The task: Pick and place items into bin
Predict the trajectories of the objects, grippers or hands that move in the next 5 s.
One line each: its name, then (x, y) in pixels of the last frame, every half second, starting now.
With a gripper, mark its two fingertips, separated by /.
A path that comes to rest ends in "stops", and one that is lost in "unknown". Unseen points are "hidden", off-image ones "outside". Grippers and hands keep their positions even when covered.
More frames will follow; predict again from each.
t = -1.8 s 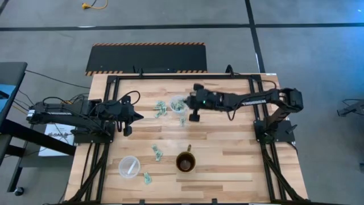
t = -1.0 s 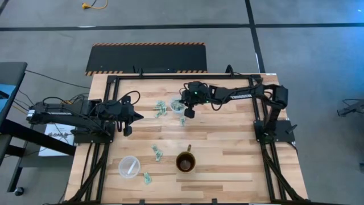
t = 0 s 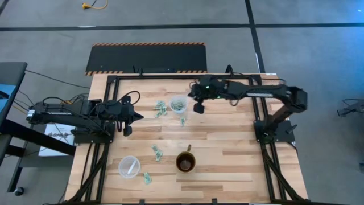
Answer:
robot's left gripper: (144, 117)/(144, 117) (144, 117)/(144, 117) (144, 117)/(144, 117) (144, 117)/(144, 117) (144, 117)/(144, 117) (144, 117)/(144, 117) (144, 116)/(144, 116) (146, 118)/(146, 118) (150, 108)/(150, 108) (146, 84)/(146, 84) (157, 98)/(157, 98)
robot's right gripper: (188, 96)/(188, 95) (215, 87)/(215, 87) (229, 94)/(229, 94) (231, 99)/(231, 99) stops

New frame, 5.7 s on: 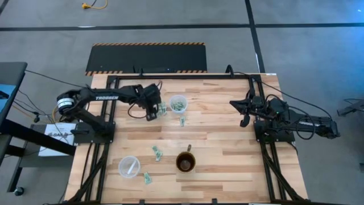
green and white packet: (158, 107) (158, 107) hidden hidden hidden hidden (163, 102) (167, 103) (173, 103) (178, 104) (179, 105)
robot's left gripper: (154, 105)/(156, 110) (154, 104)/(155, 109) (152, 107)/(154, 113) (157, 103)/(158, 108) (156, 104)/(157, 109) (157, 107)/(157, 107) (160, 102)/(160, 102) (175, 99)/(175, 99) (178, 102)/(178, 102) (177, 101)/(177, 104) (164, 97)/(166, 102)

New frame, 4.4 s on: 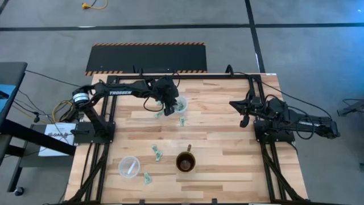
green and white packet: (159, 114) (159, 114) (159, 114) (159, 114) (159, 114) (159, 113) (160, 113) (161, 111) (168, 104) (174, 104) (177, 105)
robot's left gripper: (177, 102)/(177, 104) (168, 96)/(170, 101) (155, 107)/(157, 111) (156, 113)/(158, 117) (155, 111)/(158, 116) (156, 112)/(158, 117) (157, 112)/(159, 114) (160, 112)/(160, 112) (171, 99)/(171, 99) (175, 101)/(175, 101) (176, 103)/(176, 104)

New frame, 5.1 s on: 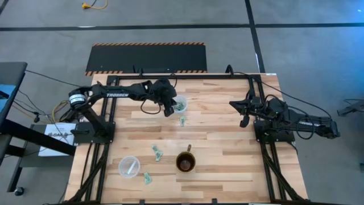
robot's left gripper: (176, 103)/(176, 104) (172, 97)/(173, 102) (157, 97)/(159, 101) (156, 99)/(158, 103) (158, 102)/(159, 106) (158, 101)/(159, 105) (158, 103)/(158, 103) (160, 104)/(160, 106) (157, 104)/(158, 108) (162, 102)/(162, 107) (161, 101)/(162, 106)

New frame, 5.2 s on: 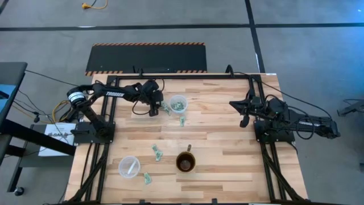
green and white packet: (163, 105) (163, 105) (164, 105) (164, 102) (165, 94) (168, 94) (170, 97) (171, 99) (173, 101) (175, 103) (177, 105)
robot's left gripper: (161, 102)/(162, 106) (160, 103)/(161, 107) (162, 103)/(163, 104) (162, 103)/(162, 103) (160, 94)/(160, 94) (168, 94)/(168, 94) (169, 96)/(169, 96) (168, 99)/(168, 99) (174, 101)/(174, 101) (177, 101)/(177, 102) (170, 100)/(171, 105)

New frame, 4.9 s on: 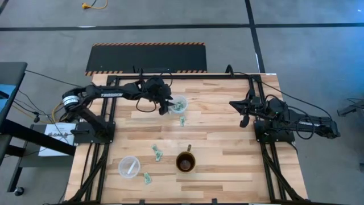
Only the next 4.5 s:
green and white packet: (168, 112) (168, 112) (168, 112) (168, 112) (168, 112) (167, 114) (167, 113) (169, 102) (174, 95) (177, 98)
robot's left gripper: (173, 100)/(174, 104) (162, 107)/(163, 112) (166, 109)/(166, 114) (165, 108)/(165, 114) (167, 111)/(166, 116) (168, 113)/(168, 113) (166, 115)/(166, 115) (171, 100)/(171, 100) (175, 93)/(175, 93) (177, 100)/(177, 100)

